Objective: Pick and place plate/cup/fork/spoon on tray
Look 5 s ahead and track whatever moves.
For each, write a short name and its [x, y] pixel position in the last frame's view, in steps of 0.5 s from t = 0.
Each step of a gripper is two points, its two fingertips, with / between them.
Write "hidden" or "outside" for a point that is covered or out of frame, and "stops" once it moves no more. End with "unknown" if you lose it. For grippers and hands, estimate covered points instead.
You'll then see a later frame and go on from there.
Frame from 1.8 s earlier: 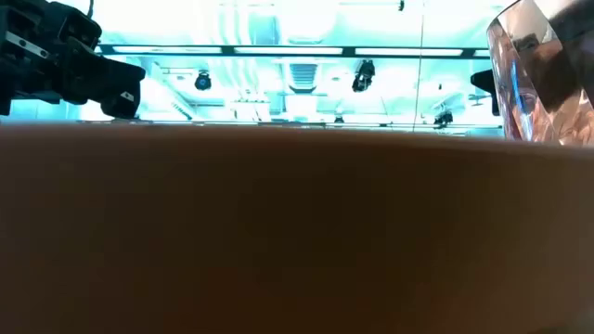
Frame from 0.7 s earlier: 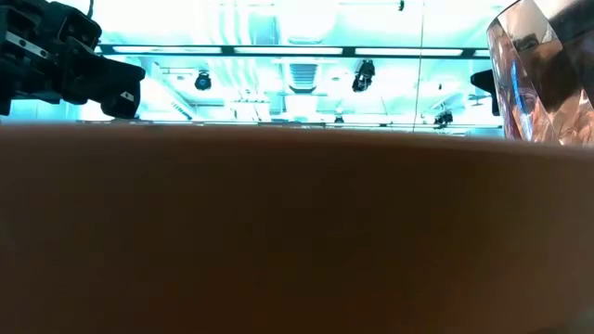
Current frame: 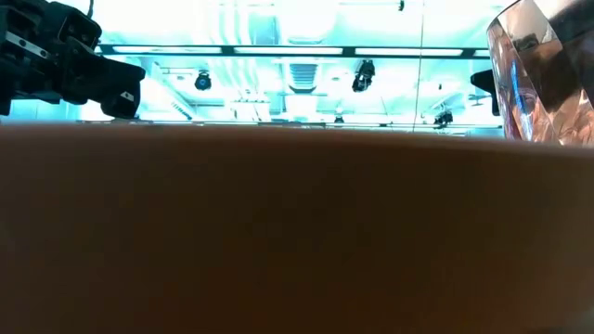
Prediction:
robot's left gripper: [138, 78]/[138, 78] [138, 78]/[138, 78] [138, 78]/[138, 78] [140, 37]/[140, 37] outside outside outside outside outside stops
robot's right gripper: [476, 86]/[476, 86] [465, 63]/[465, 63] [464, 46]/[464, 47] [462, 52]/[462, 52] [463, 42]/[463, 42] [460, 44]/[460, 44] [454, 82]/[460, 87] [464, 135]/[478, 135] [468, 157]/[483, 157] [474, 201]/[491, 203] [462, 225]/[479, 225]

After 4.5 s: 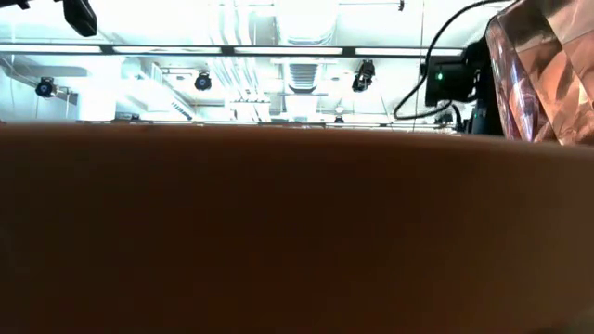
robot's right gripper: [474, 201]/[491, 203] [462, 225]/[479, 225] [461, 232]/[469, 232] [464, 221]/[464, 221] [394, 139]/[394, 139] [339, 175]/[339, 175] [342, 204]/[342, 204] [345, 208]/[345, 208] [343, 208]/[346, 209] [344, 187]/[353, 188] [398, 159]/[418, 157]

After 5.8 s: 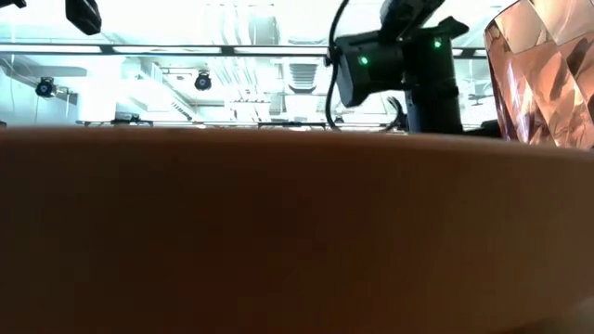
robot's right gripper: [440, 208]/[464, 205] [431, 227]/[455, 226] [445, 239]/[447, 239] [415, 179]/[416, 179] [336, 154]/[336, 154] [310, 198]/[310, 198] [316, 196]/[316, 196] [320, 201]/[320, 201] [317, 209]/[318, 209] [315, 208]/[320, 209] [287, 157]/[295, 161]

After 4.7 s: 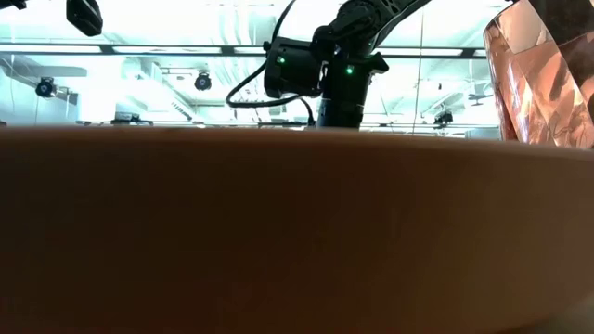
pink faceted translucent cup: [561, 113] [561, 113] [561, 113] [561, 113] [561, 113] [538, 114] [496, 116] [402, 120] [308, 124] [266, 129] [301, 135]
robot's right gripper: [314, 208]/[320, 209] [281, 86]/[289, 92] outside outside outside outside [479, 76]/[479, 76] [346, 49]/[346, 49] [263, 104]/[263, 104] [316, 108]/[316, 108] [318, 127]/[318, 127]

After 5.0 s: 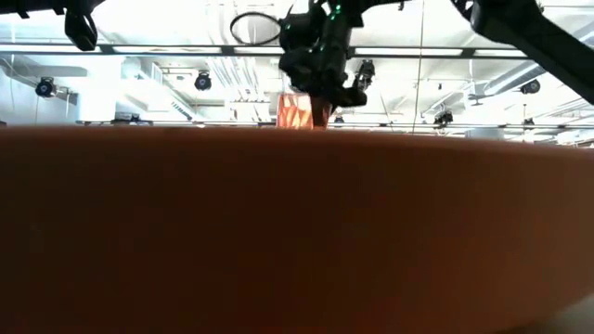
pink faceted translucent cup: [301, 135] [295, 145] [289, 154] [287, 154] [287, 154] [287, 154] [287, 154] [276, 154] [258, 155] [221, 152] [188, 149]
robot's left gripper: outside outside outside [143, 4]/[143, 4] [225, 47]/[224, 42] [281, 73]/[284, 64] [268, 108]/[271, 102] [273, 130]/[276, 124] [263, 132]/[263, 132] [202, 105]/[202, 105] [177, 132]/[177, 132]
robot's right gripper: [318, 127]/[318, 127] [308, 140]/[309, 140] [303, 137]/[305, 138] [291, 104]/[296, 109] [315, 14]/[319, 21] outside outside stops

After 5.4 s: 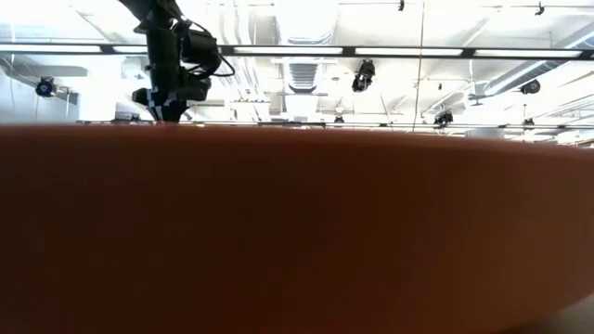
terracotta plate: [277, 238] [277, 238] [277, 238] [277, 238] [277, 238] [277, 238] [277, 238] [270, 217] [201, 130] [193, 119] [210, 125]
robot's left gripper: [171, 141]/[171, 141] [171, 135]/[174, 135] [179, 127]/[183, 126] [194, 95]/[198, 92] [188, 46]/[191, 40] [177, 18]/[178, 11] [175, 23]/[176, 16] stops
robot's right gripper: outside outside outside outside [360, 58]/[362, 66] [378, 77]/[386, 93] [403, 128]/[427, 157] [365, 176]/[389, 205] [326, 144]/[326, 145] [290, 77]/[290, 77] [264, 140]/[264, 140]

